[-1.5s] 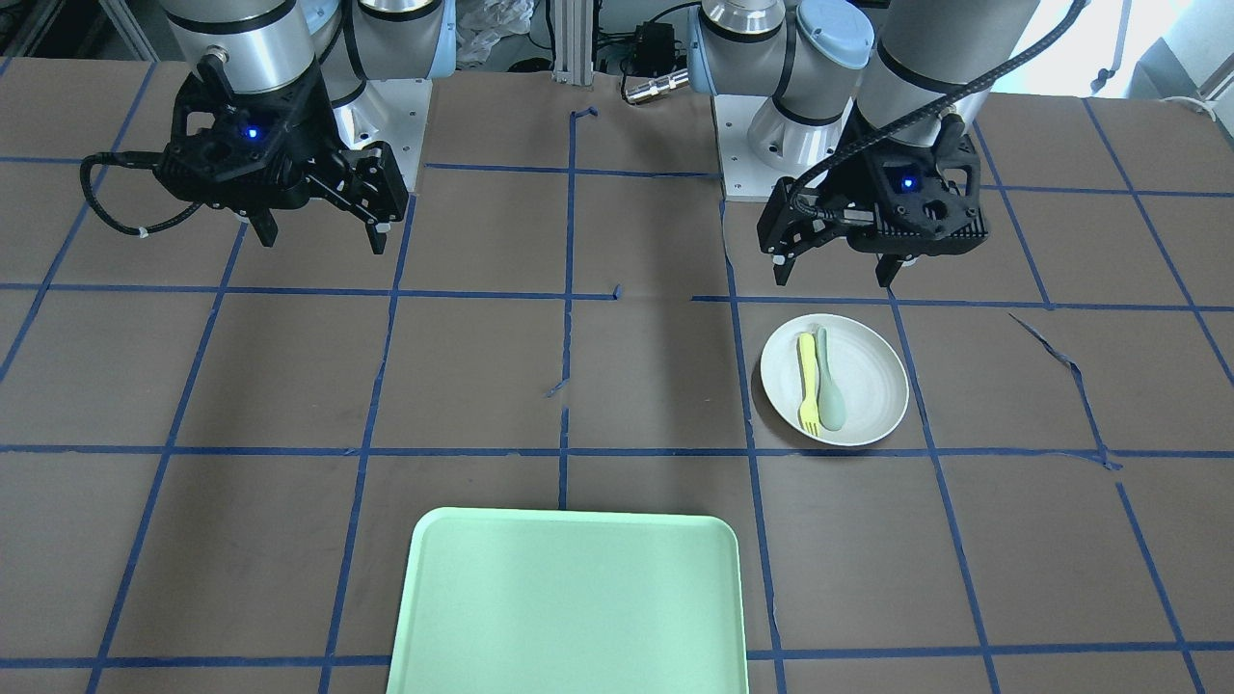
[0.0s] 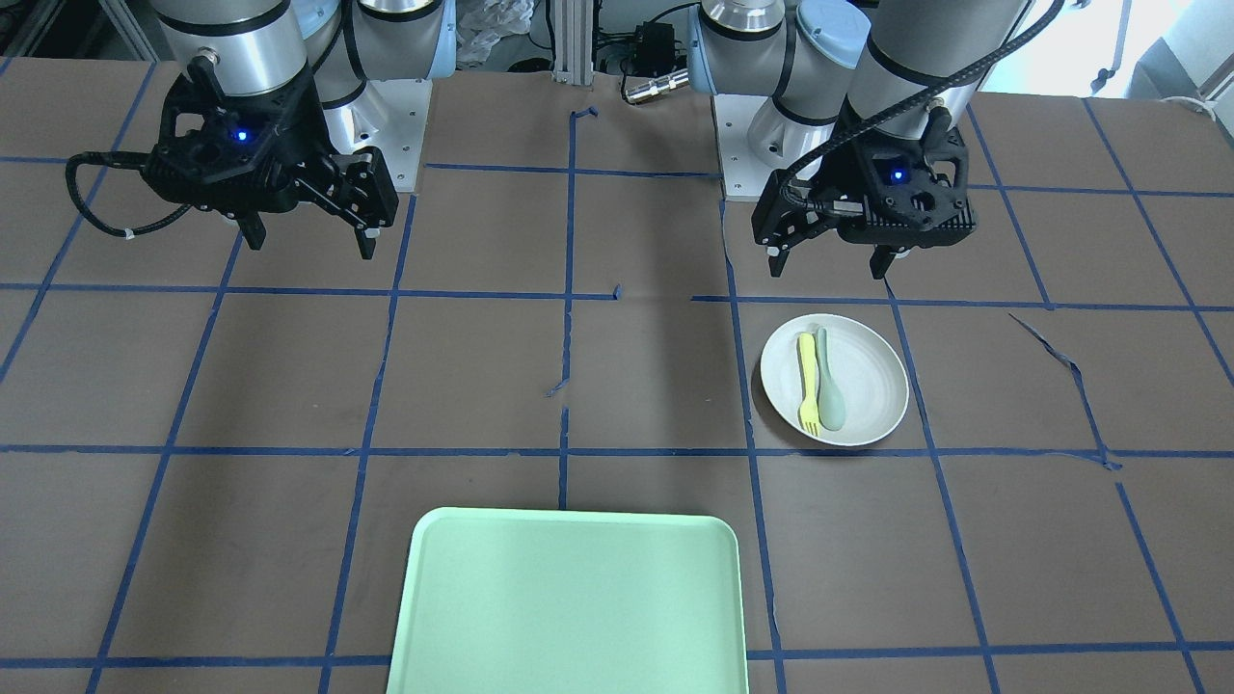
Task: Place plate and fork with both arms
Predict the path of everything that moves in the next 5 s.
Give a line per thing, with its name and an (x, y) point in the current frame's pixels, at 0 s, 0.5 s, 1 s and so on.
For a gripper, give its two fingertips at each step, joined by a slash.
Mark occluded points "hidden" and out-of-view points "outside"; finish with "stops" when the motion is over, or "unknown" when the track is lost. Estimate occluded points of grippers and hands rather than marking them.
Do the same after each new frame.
white round plate: (833, 380) (833, 380) (833, 380) (833, 380) (836, 380) (841, 382) (847, 383) (856, 392) (868, 410) (810, 465) (738, 528)
yellow plastic fork: (808, 384) (808, 384) (808, 384) (808, 384) (811, 385) (816, 386) (822, 388) (830, 398) (841, 417) (782, 472) (709, 535)
pale green spoon: (827, 380) (827, 380) (827, 380) (827, 380) (830, 380) (837, 382) (843, 383) (851, 391) (860, 408) (803, 462) (732, 524)
robot's left gripper: (869, 273)/(776, 271) (870, 271)/(778, 269) (875, 283)/(785, 281) (951, 337)/(876, 335) (954, 375)/(893, 378) (924, 376)/(876, 379) (906, 376)/(889, 378) (922, 378)/(918, 378) (935, 393)/(933, 393) (891, 439)/(889, 438) (834, 517)/(832, 516)

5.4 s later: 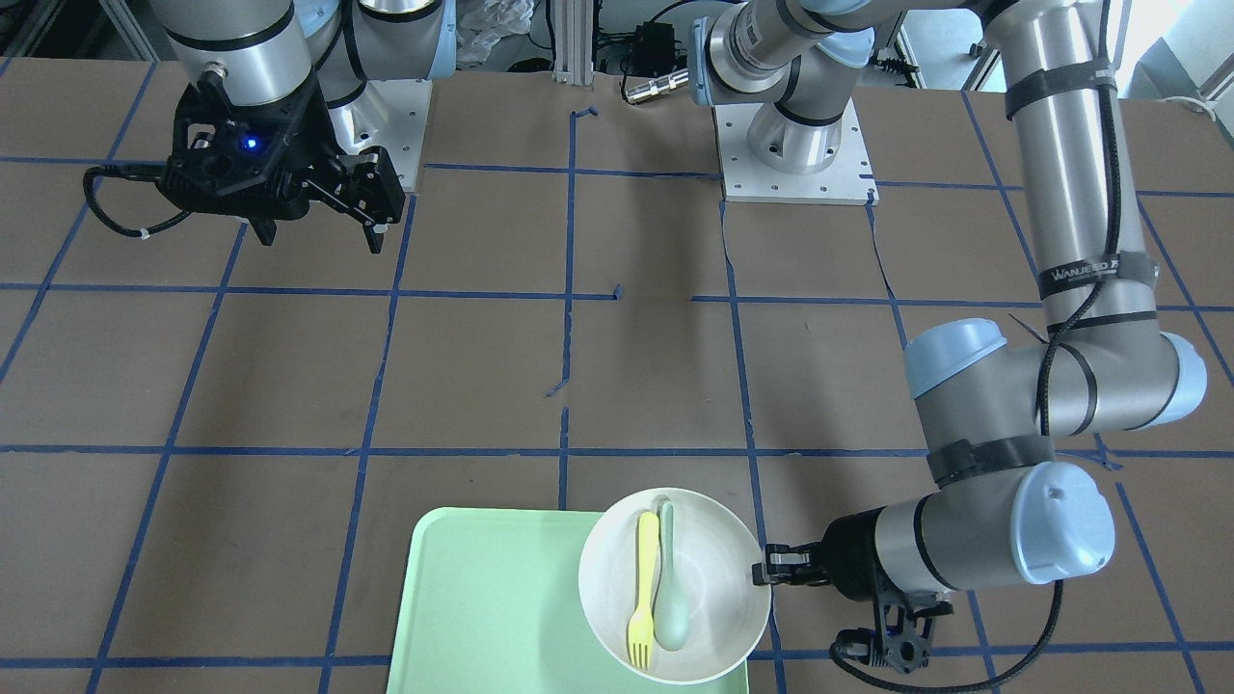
white round plate: (675, 584) (624, 603) (578, 621) (568, 619) stops
yellow plastic fork: (644, 590) (595, 613) (551, 634) (543, 630) stops
pale green spoon: (669, 578) (622, 602) (580, 622) (571, 620) stops
robot's left gripper: (758, 574)/(755, 574) (697, 605)/(694, 605) (662, 617)/(659, 618) (649, 616)/(646, 616) (647, 616)/(640, 616) (694, 611)/(632, 608) (807, 526)/(737, 524) (919, 385)/(834, 381) (896, 280)/(804, 278) (876, 256)/(789, 260) (874, 252)/(787, 258)
robot's right gripper: (375, 248)/(277, 240) (375, 248)/(276, 240) (375, 248)/(277, 240) (375, 248)/(277, 240) (376, 248)/(277, 240) (376, 248)/(277, 240) (375, 248)/(276, 240) (376, 248)/(277, 240) (376, 249)/(278, 241) (379, 254)/(280, 246) (393, 318)/(294, 313)

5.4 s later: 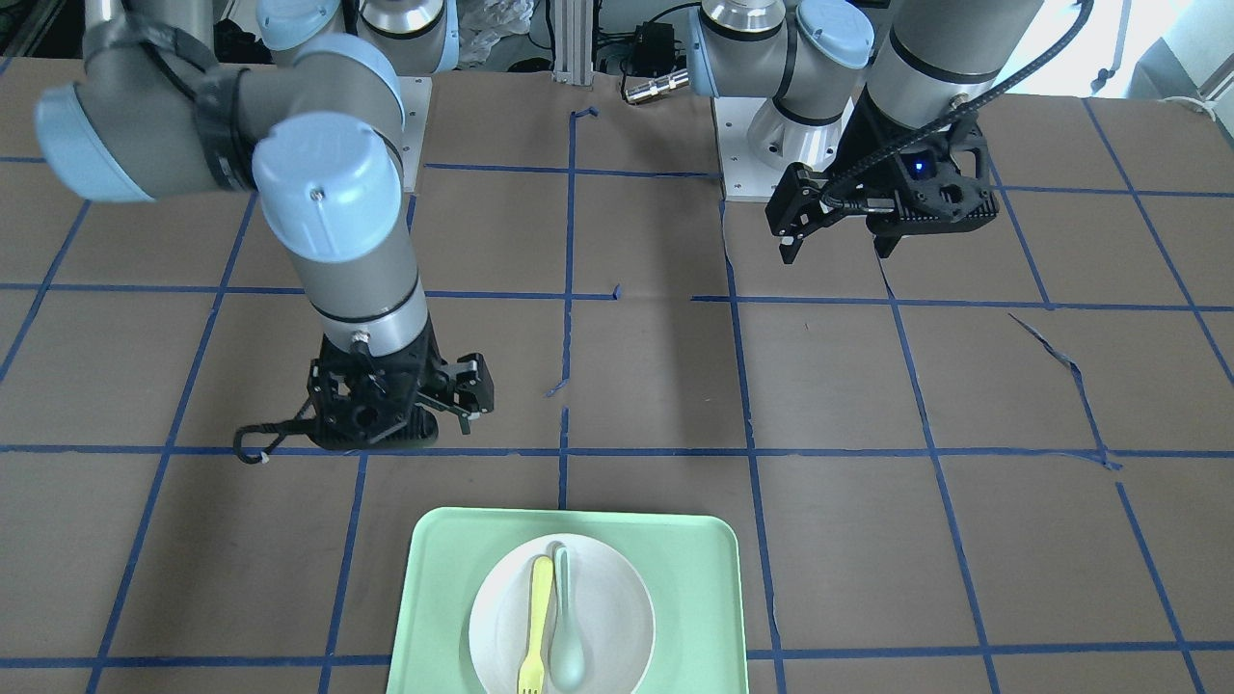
robot's right gripper: (464, 428)/(373, 431) (516, 531)/(430, 539) (532, 597)/(450, 596) (550, 622)/(477, 614) (562, 620)/(513, 615) (568, 623)/(523, 619) (564, 623)/(520, 619) (559, 622)/(517, 619) (555, 623)/(513, 620) stops

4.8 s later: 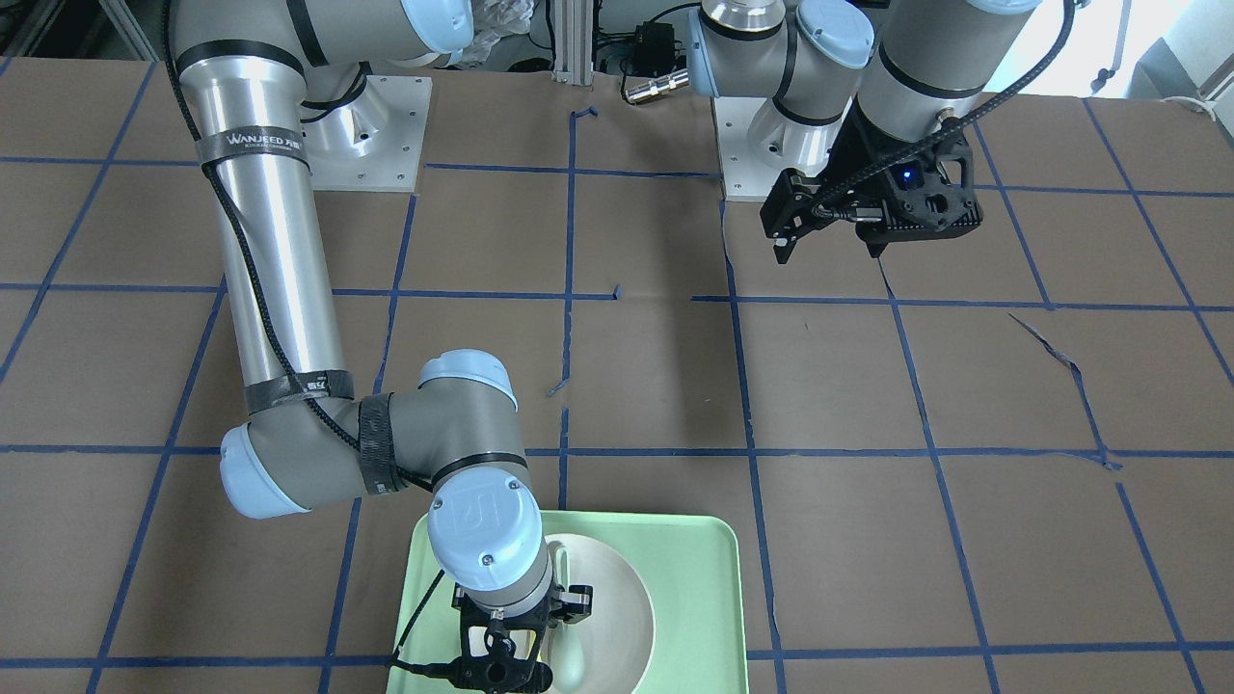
yellow plastic fork: (536, 627) (533, 626) (526, 625) (476, 623) (437, 622) stops
robot's right gripper: (551, 617)/(515, 615) (543, 617)/(522, 615) (539, 618)/(523, 617) (504, 622)/(488, 621) (447, 610)/(432, 610) (457, 611)/(442, 612) (455, 604)/(439, 605) (456, 596)/(395, 601) (373, 488)/(280, 496) (293, 329)/(192, 336) (282, 241)/(177, 244)

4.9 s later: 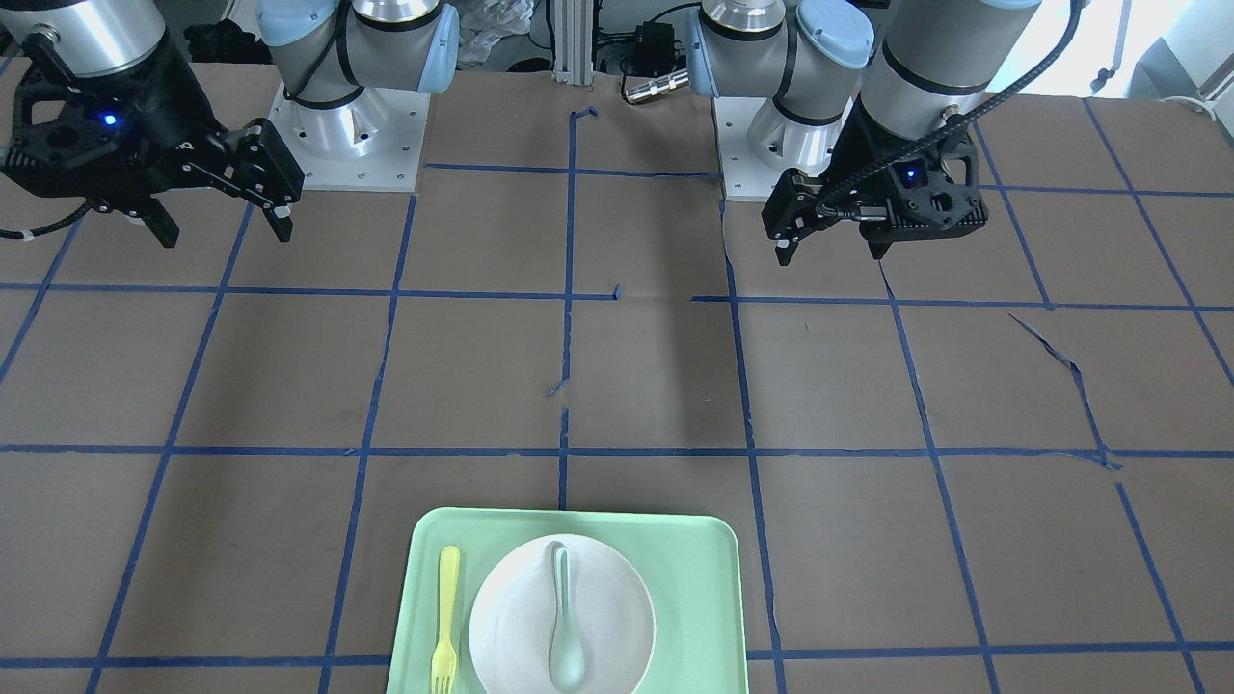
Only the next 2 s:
robot's right gripper: (285, 240)/(180, 245) (285, 260)/(182, 260) (288, 263)/(187, 262) (293, 268)/(192, 260) (313, 264)/(213, 259)

